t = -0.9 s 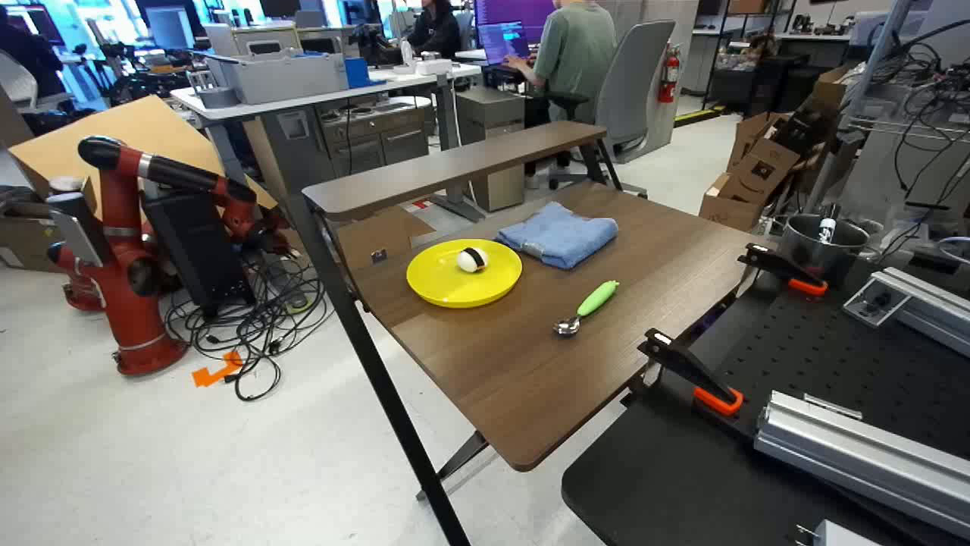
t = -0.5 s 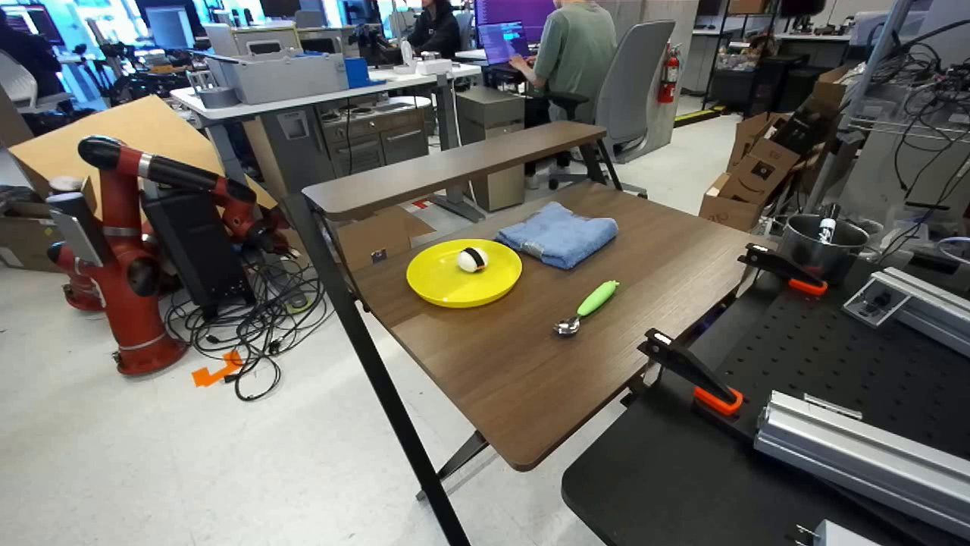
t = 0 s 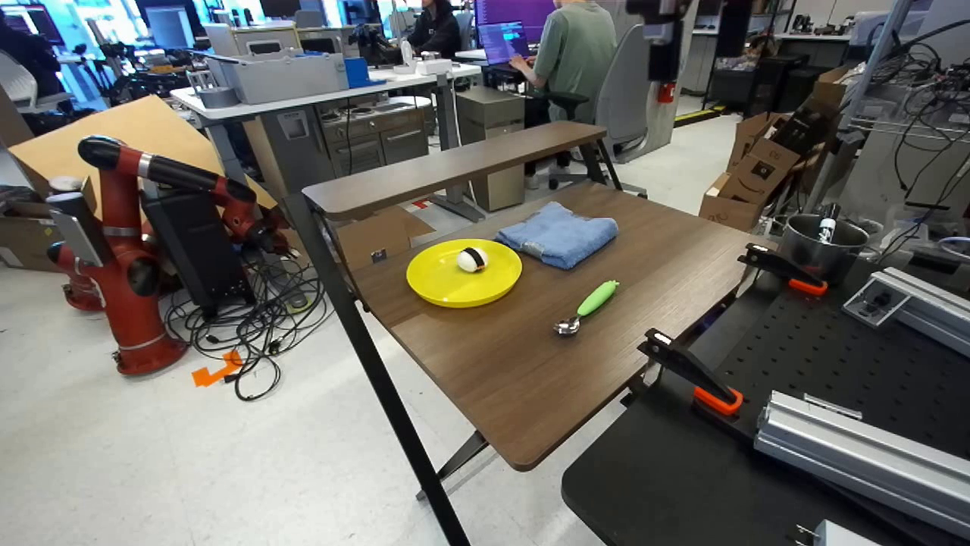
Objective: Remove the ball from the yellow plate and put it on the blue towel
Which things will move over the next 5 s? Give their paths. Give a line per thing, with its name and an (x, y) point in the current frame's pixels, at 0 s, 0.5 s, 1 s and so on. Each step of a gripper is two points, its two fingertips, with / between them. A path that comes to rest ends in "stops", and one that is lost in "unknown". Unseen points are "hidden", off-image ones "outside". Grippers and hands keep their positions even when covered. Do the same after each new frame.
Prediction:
white ball with black stripe: (473, 259) (473, 259) (473, 259) (473, 259) (473, 259) (473, 259) (471, 259) (473, 252) (500, 202) (549, 184) (572, 209)
gripper: (724, 55)/(663, 78) (592, 102)/(528, 113) (521, 166)/(459, 177) (504, 205)/(448, 216) (494, 226)/(440, 236) (499, 244)/(448, 254) (487, 261)/(459, 267) (480, 257)/(467, 260) (509, 207)/(496, 211) (560, 182)/(548, 185) (582, 216)/(570, 220)

